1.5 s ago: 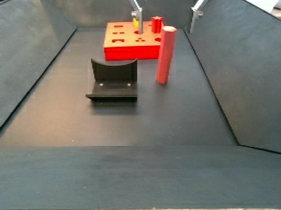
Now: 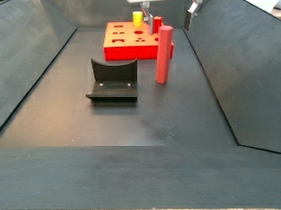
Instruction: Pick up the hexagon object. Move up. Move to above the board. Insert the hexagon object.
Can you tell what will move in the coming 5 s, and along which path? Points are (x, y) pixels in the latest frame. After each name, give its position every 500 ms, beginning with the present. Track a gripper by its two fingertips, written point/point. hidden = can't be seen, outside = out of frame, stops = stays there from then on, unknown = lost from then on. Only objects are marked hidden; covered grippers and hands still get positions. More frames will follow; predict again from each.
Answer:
red hexagonal peg: (164, 54) (165, 54) (168, 54) (169, 52) (171, 44) (173, 32) (176, 21) (178, 11) (177, 3) (171, 0) hidden
gripper: (153, 33)/(184, 30) (152, 46)/(183, 42) (163, 46)/(176, 44) (164, 43)/(177, 41) (166, 39)/(179, 37) (168, 19)/(183, 18) outside outside outside outside outside

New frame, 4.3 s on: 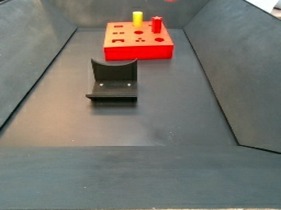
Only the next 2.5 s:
red hexagonal peg: (171, 0) hidden hidden (166, 7) (160, 15) (161, 19)
gripper: outside outside outside outside outside (155, 5)/(167, 4)

